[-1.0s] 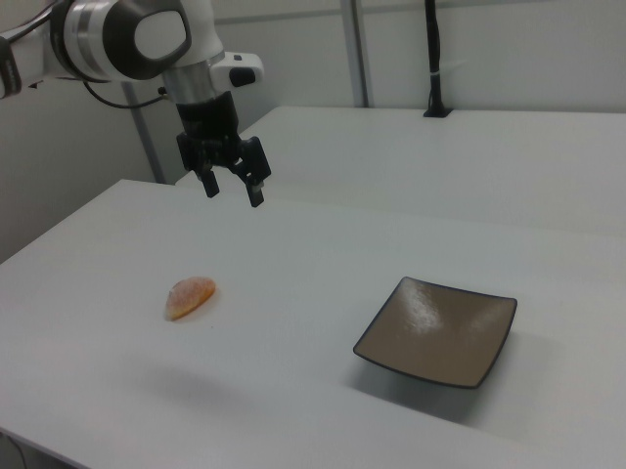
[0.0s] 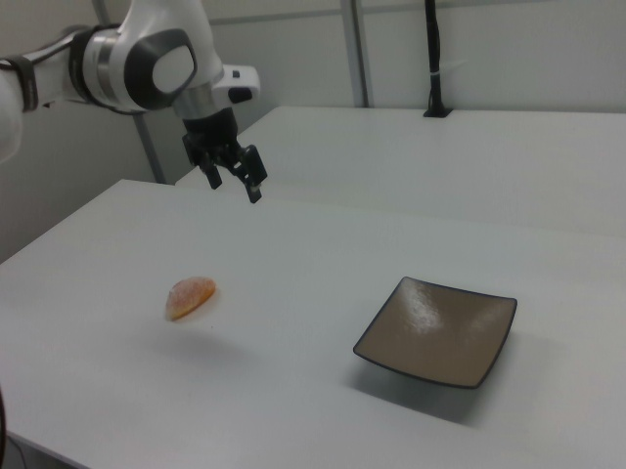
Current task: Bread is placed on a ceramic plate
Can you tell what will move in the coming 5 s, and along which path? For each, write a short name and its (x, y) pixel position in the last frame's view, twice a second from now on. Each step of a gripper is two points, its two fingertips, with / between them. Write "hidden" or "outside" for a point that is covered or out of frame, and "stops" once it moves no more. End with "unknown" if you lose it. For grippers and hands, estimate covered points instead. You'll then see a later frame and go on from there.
small oval bread roll: (190, 298) (190, 298) (190, 298) (189, 298) (187, 298) (210, 270) (233, 241) (263, 221) (319, 234) (365, 263) (406, 299)
gripper: (256, 200)/(220, 187) (224, 229)/(189, 219) (195, 258)/(162, 248) (196, 286)/(165, 276) (196, 297)/(175, 291) (194, 291)/(181, 287) (212, 237)/(199, 233) (272, 219)/(256, 216) (333, 231)/(315, 230) (386, 253)/(365, 252) (427, 297)/(405, 295)

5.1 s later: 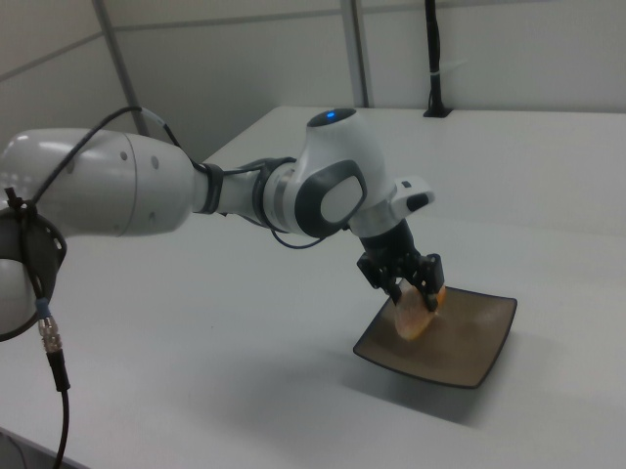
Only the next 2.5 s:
small oval bread roll: (418, 310) (422, 318) (426, 327) stops
gripper: (433, 307)/(404, 305) (442, 308)/(396, 305) (436, 285)/(394, 274) (353, 217)/(311, 199) (289, 205)/(247, 194) (270, 200)/(229, 194)

